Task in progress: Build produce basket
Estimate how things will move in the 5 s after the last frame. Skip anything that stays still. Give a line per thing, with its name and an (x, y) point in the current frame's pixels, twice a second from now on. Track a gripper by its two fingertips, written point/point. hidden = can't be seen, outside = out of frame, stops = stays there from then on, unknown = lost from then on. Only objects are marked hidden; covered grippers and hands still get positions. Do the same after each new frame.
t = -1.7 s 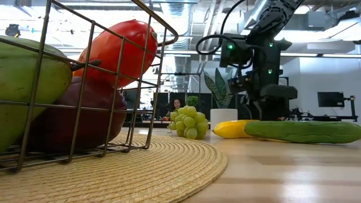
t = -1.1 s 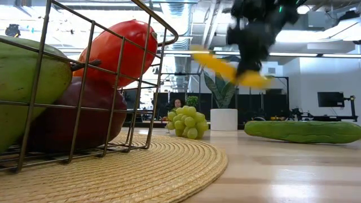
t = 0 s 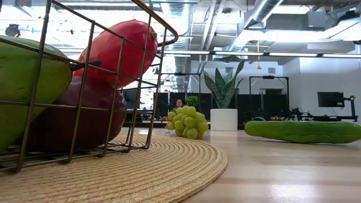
yellow squash: hidden hidden hidden hidden hidden (26, 25) (25, 31) (28, 39) (14, 51) (11, 61) (11, 61)
green cucumber: (303, 132) (303, 132) (303, 132) (303, 132) (303, 132) (303, 132) (303, 132) (303, 132) (303, 132) (303, 132) (294, 122)
wire basket: (79, 83) (79, 83) (79, 83) (79, 83) (79, 83) (79, 83) (78, 83) (76, 82) (68, 82) stops
red tomato: (117, 55) (117, 55) (117, 55) (117, 55) (117, 55) (117, 55) (116, 55) (115, 53) (97, 41) stops
dark purple eggplant: (73, 115) (73, 115) (73, 115) (73, 115) (73, 115) (73, 115) (71, 115) (64, 116) (43, 114) stops
green mango: (24, 90) (24, 90) (24, 90) (24, 90) (24, 90) (24, 90) (19, 88) (9, 83) hidden hidden hidden
robot's left gripper: outside outside outside outside outside (58, 5)/outside (43, 10)/(12, 1) (43, 49)/(12, 42) (56, 33)/(0, 17) outside outside
robot's right gripper: outside outside outside outside outside outside outside outside outside (300, 46)/(292, 61) (308, 104)/(297, 112)

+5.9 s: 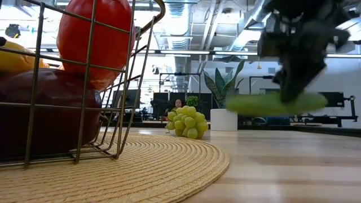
green cucumber: (276, 104) hidden hidden hidden hidden hidden (56, 1) (18, 6) hidden hidden hidden
robot's right gripper: (282, 100)/(279, 104) outside outside outside outside outside outside outside/(264, 3) outside/(260, 8) (242, 34)/(242, 50) (197, 94)/(206, 102)

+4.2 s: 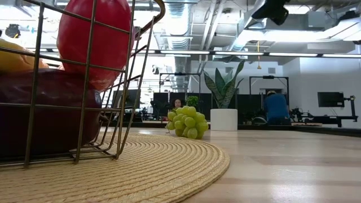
bunch of green grapes: (188, 122) (188, 122) (187, 123) (183, 123) (181, 95) (184, 31) hidden hidden hidden hidden hidden
robot's right gripper: outside/(254, 19) (217, 58)/(223, 71) (189, 103)/(199, 110) (189, 116)/(196, 121) (192, 99)/(192, 99) (199, 17)/(199, 18) outside outside outside outside outside

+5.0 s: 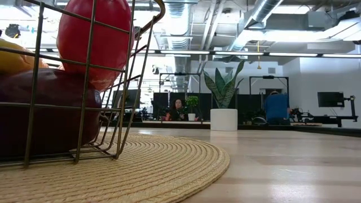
robot's left gripper: outside outside outside outside (78, 2)/outside (20, 24)/(9, 11) outside outside outside (74, 5)/outside (72, 24)/outside
robot's right gripper: outside outside outside outside outside outside outside outside (251, 7)/(249, 19) (264, 34)/(260, 45) (262, 43)/(259, 53)

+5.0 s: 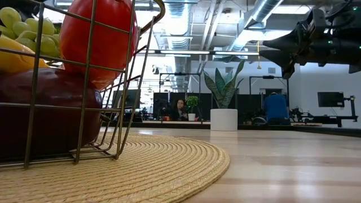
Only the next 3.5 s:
robot's left gripper: (72, 24)/outside (73, 31)/(49, 7) stops
robot's right gripper: (262, 43)/(259, 53) (260, 55)/(258, 64) (261, 69)/(260, 78) (272, 99)/(273, 107) (275, 104)/(276, 112) stops

